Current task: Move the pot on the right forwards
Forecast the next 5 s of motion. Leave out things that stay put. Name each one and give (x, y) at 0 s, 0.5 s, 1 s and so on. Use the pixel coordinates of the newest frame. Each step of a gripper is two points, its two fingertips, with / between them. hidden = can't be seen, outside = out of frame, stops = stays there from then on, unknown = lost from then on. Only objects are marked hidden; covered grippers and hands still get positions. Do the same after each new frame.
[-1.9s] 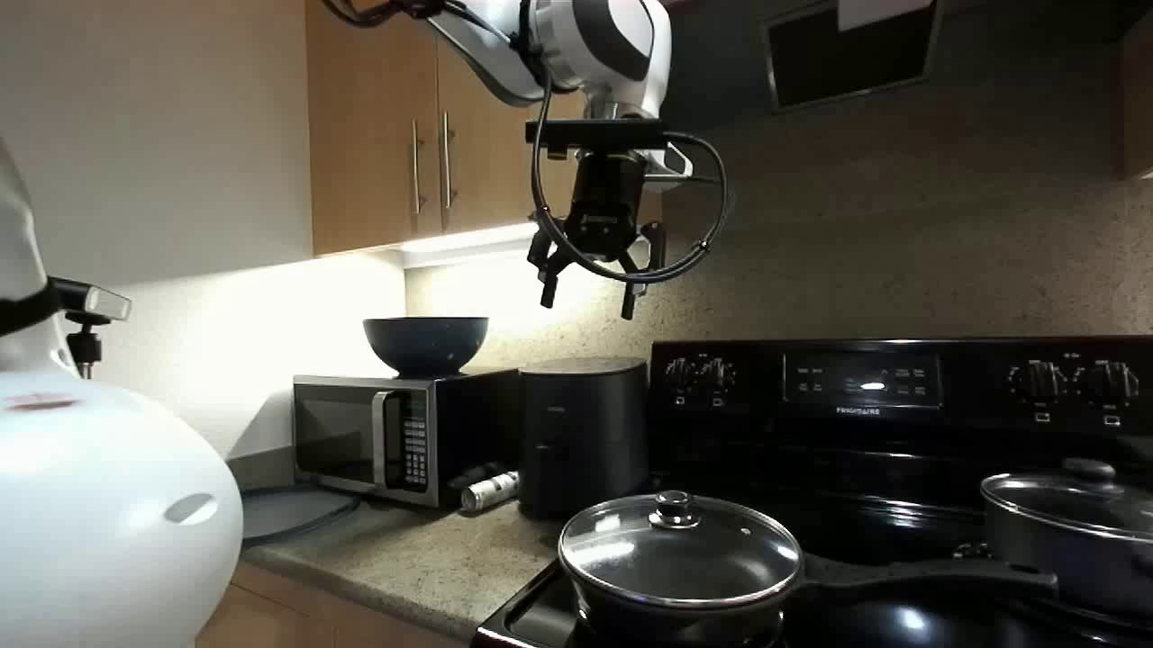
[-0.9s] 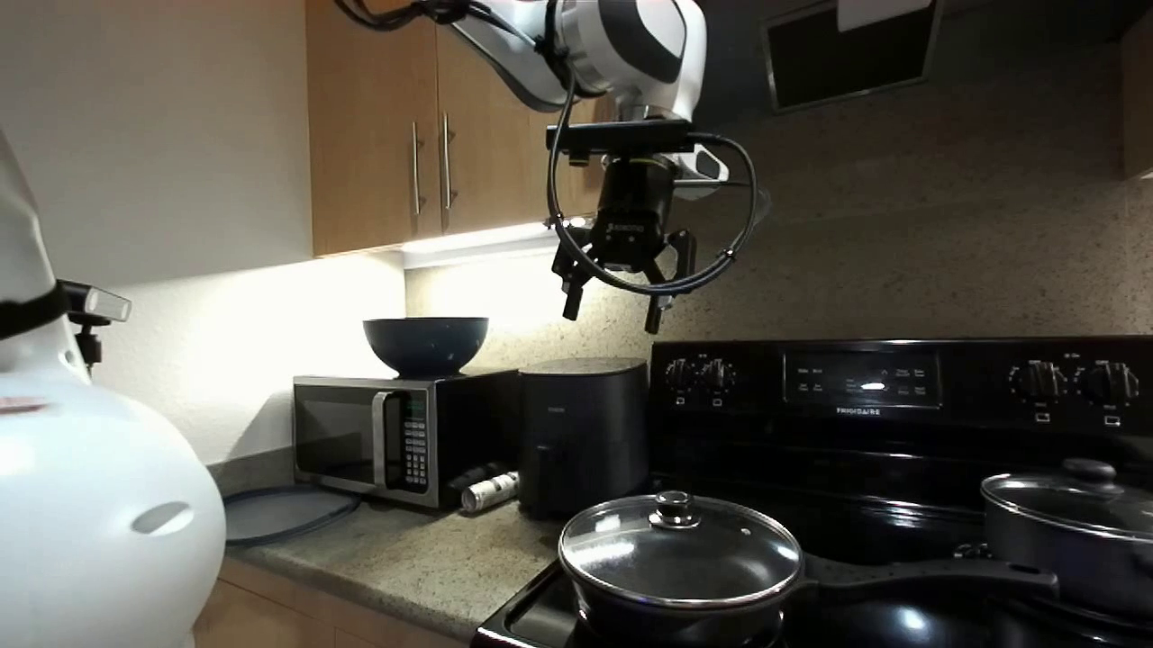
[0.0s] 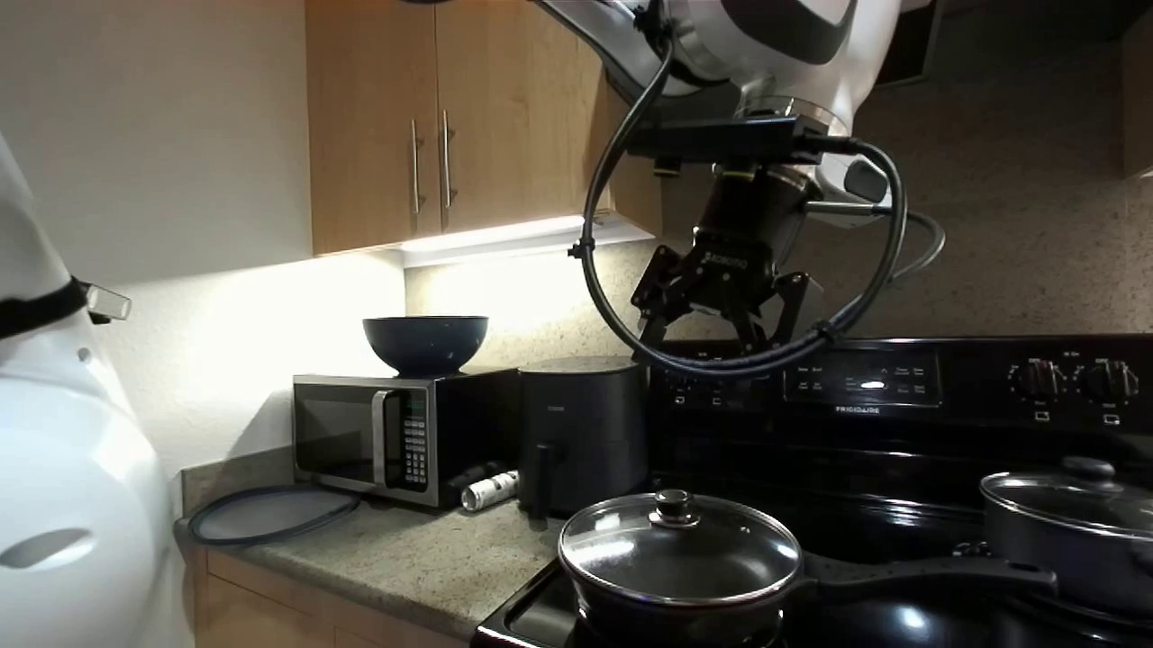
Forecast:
black two-finger gripper: (641, 365)/(755, 385) (755, 410)/(856, 436) (848, 448)/(961, 483) (951, 488)/(1059, 517) (1067, 531)/(1151, 544) (1108, 561)/(1151, 557) outside outside outside outside outside

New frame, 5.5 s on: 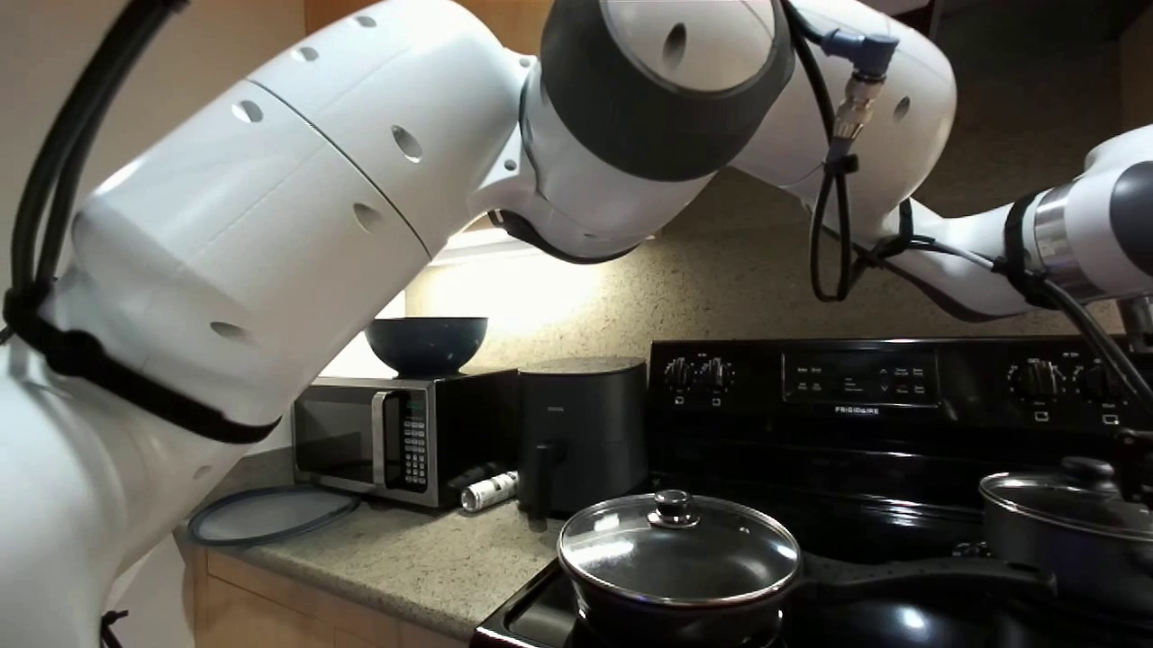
dark pot with glass lid: (1083, 536) (1083, 536) (1083, 536) (1083, 536) (1083, 536) (1086, 536) (1120, 549) (1134, 553) (1132, 544) stops
black two-finger gripper: (1131, 500)/(1151, 511) (1121, 509)/(1151, 520) (1112, 518)/(1151, 529) (1112, 522)/(1151, 533) (1104, 538)/(1151, 552) outside outside outside outside outside (1144, 549)/(1151, 554)

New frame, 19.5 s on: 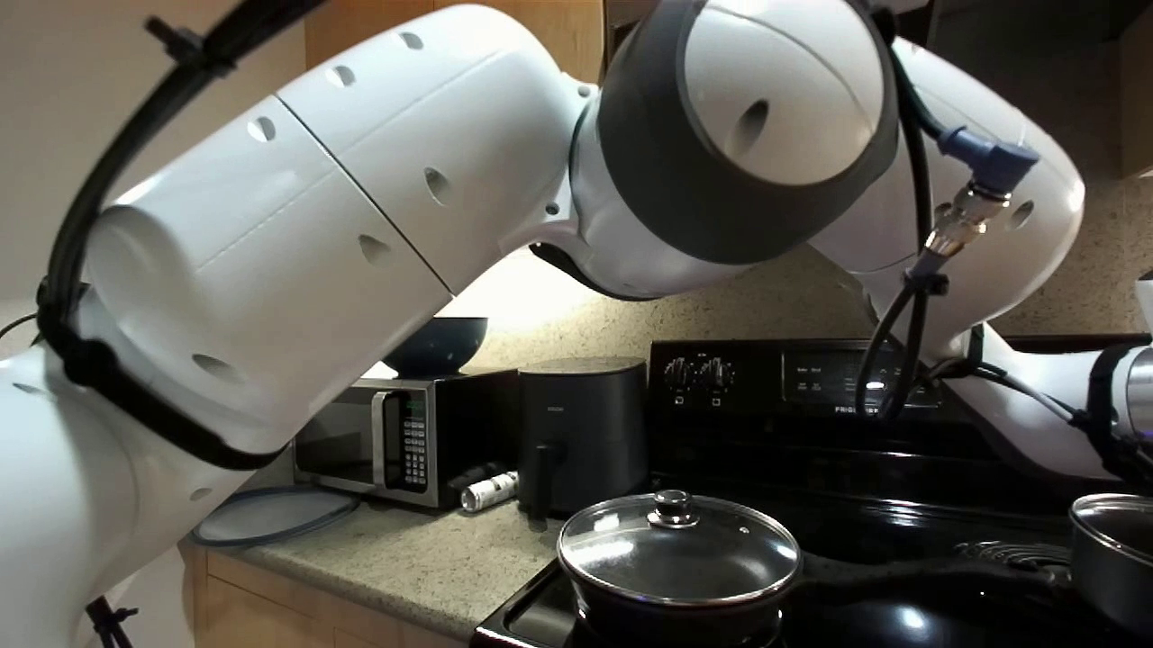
dark pot with glass lid: (1142, 558) (1145, 562) hidden hidden hidden (1150, 591) (1151, 594) hidden hidden hidden hidden

